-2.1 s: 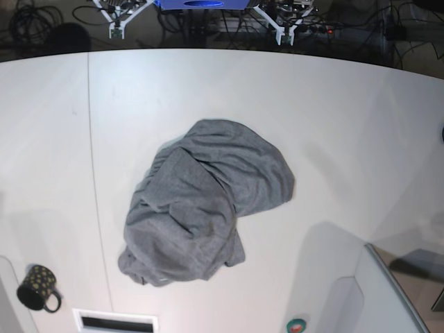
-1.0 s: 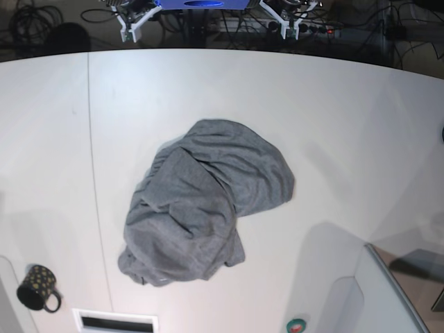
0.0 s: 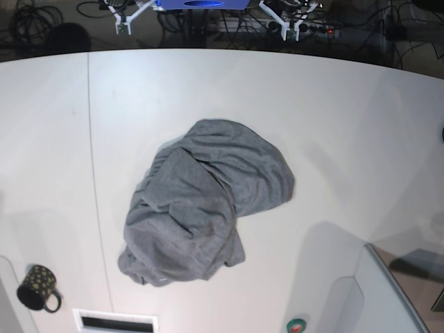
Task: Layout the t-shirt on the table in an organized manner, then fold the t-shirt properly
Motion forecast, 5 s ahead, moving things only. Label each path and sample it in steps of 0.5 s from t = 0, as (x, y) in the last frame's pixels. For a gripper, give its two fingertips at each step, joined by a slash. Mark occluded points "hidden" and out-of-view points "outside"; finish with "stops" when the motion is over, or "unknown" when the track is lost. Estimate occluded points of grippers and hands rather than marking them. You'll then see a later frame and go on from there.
grey t-shirt: (201, 202) (201, 202) (201, 202) (201, 202) (201, 202) (201, 202) (201, 202) (201, 202) (198, 199) (193, 197) (188, 194)
robot's left gripper: (279, 16)/(279, 16) (282, 14)/(276, 14) (280, 11)/(280, 11) (311, 2)/(311, 2) (347, 46)/(347, 46) (343, 98)/(343, 98) (347, 111)/(347, 111) (343, 117)/(343, 117) (328, 146)/(328, 146) (264, 179)/(264, 179) (283, 171)/(282, 171)
robot's right gripper: (159, 14)/(125, 11) (144, 13)/(139, 13) (138, 7)/(138, 7) outside (62, 52)/(62, 52) (106, 173)/(91, 175) (168, 192)/(141, 194) (163, 191)/(154, 191) (137, 220)/(137, 220) (122, 241)/(121, 241) (63, 225)/(62, 225)

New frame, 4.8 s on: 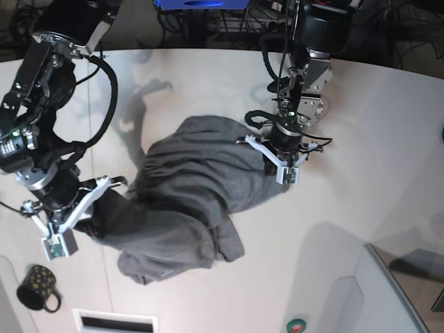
grey t-shirt: (190, 197) (185, 188) (179, 180) (175, 175) (172, 175) (171, 176) (173, 177) (163, 179) (152, 179) (160, 174) (162, 172)
robot's left gripper: (271, 171)/(271, 171) (289, 166)/(288, 166) (289, 158)/(289, 158) (369, 138)/(369, 138) (379, 125)/(379, 125) (379, 127)/(379, 127) (373, 119)/(373, 119) (353, 130)/(353, 130) (276, 147)/(276, 147) (329, 162)/(329, 162) (336, 188)/(336, 188)
robot's right gripper: (100, 236)/(99, 236) (19, 175)/(18, 175) (67, 140)/(34, 146) (184, 192)/(159, 208) (200, 213)/(175, 223) (181, 223)/(168, 228) (157, 240)/(156, 241) (49, 227)/(48, 226) (19, 218)/(18, 217) (12, 202)/(10, 202) (25, 179)/(24, 178)

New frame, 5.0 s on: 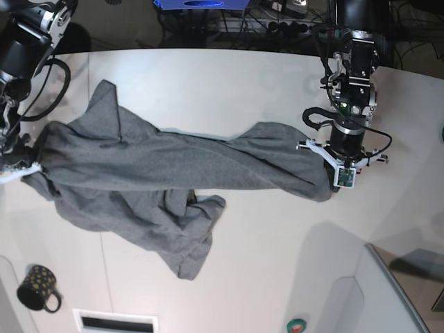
robot's left gripper: (336, 188)/(336, 188) (355, 211)/(340, 212) (339, 199)/(325, 199) (350, 206)/(336, 206) (353, 198)/(323, 199) (340, 194)/(304, 202) (334, 211)/(334, 211) (328, 238)/(327, 237) (319, 138)/(318, 137) (329, 110)/(329, 110) (342, 122)/(317, 91)
robot's right gripper: (25, 179)/(24, 178) (25, 192)/(0, 179) (24, 188)/outside (27, 188)/(2, 174) (44, 192)/(17, 182) (44, 191)/(18, 181) (47, 187)/(21, 177) (70, 180)/(46, 171) (53, 168)/(36, 161) (47, 166)/(31, 159) (47, 158)/(27, 153)

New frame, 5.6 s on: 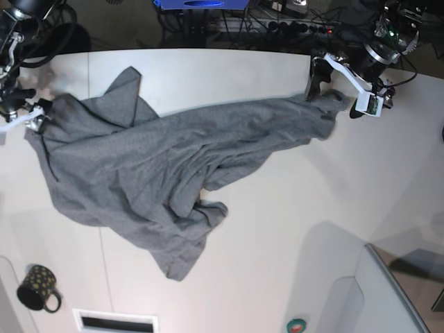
robot's left gripper: (349, 114)/(309, 100) (341, 94)/(303, 86) (349, 84)/(311, 84) (357, 99)/(322, 99) (360, 101)/(326, 103) (347, 114)/(336, 115) (340, 107)/(339, 107) (368, 98)/(334, 102) (334, 107)/(317, 107) (349, 137)/(348, 137) (341, 124)/(339, 125)
robot's right gripper: (40, 135)/(17, 125) (58, 125)/(37, 114) (62, 119)/(58, 118) (63, 118)/(62, 118) (63, 118)/(62, 118) (63, 118)/(62, 118) (63, 118)/(62, 118) (63, 118)/(61, 118) (63, 119)/(62, 119) (35, 131)/(34, 131) (29, 146)/(28, 146)

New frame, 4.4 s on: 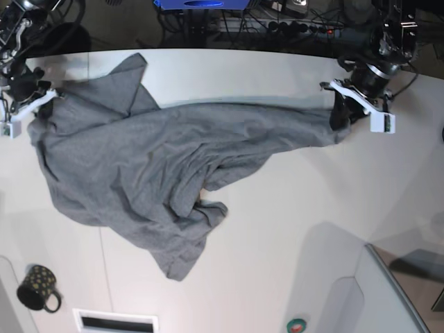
grey t-shirt: (164, 157) (163, 155) (163, 156) (163, 156) (163, 156) (161, 146) (157, 173) (165, 201) (147, 281) (155, 194) (156, 164)
robot's left gripper: (337, 126)/(335, 126) (344, 126)/(343, 126) (335, 127)/(334, 127) (335, 126)/(333, 126) (335, 126)/(334, 126) (330, 106)/(329, 105) (307, 163)/(306, 162) (300, 261)/(298, 260) outside (314, 135)/(312, 135) (309, 96)/(307, 95)
robot's right gripper: (44, 119)/(43, 119) (24, 146)/(23, 146) (43, 160)/(18, 156) (75, 112)/(50, 105) (89, 109)/(68, 104) (48, 76)/(46, 76) (29, 157)/(27, 157) (54, 259)/(53, 259) outside (26, 148)/(24, 148) (21, 113)/(20, 113)

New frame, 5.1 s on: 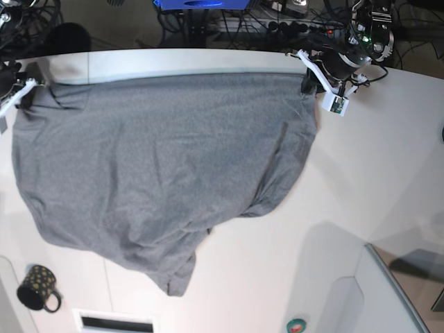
grey t-shirt: (155, 161) (157, 153) (157, 153) (157, 153) (162, 144) (164, 138) stops
robot's left gripper: (309, 92)/(307, 92) (320, 86)/(300, 79) (358, 123)/(315, 114) (289, 187)/(289, 187) (309, 161)/(309, 161) (327, 150)/(326, 150) (338, 179)/(323, 180) (311, 177)/(291, 176) (302, 168)/(302, 168) (352, 199)/(352, 199) (287, 146)/(287, 146)
robot's right gripper: (24, 109)/(23, 109) (27, 104)/(10, 102) (17, 137)/outside (60, 186)/(59, 185) (50, 160)/(50, 160) (48, 148)/(48, 148) (48, 147)/(48, 147) (48, 147)/(47, 147) (48, 147)/(48, 147) (57, 149)/(57, 149) (50, 153)/(49, 153)

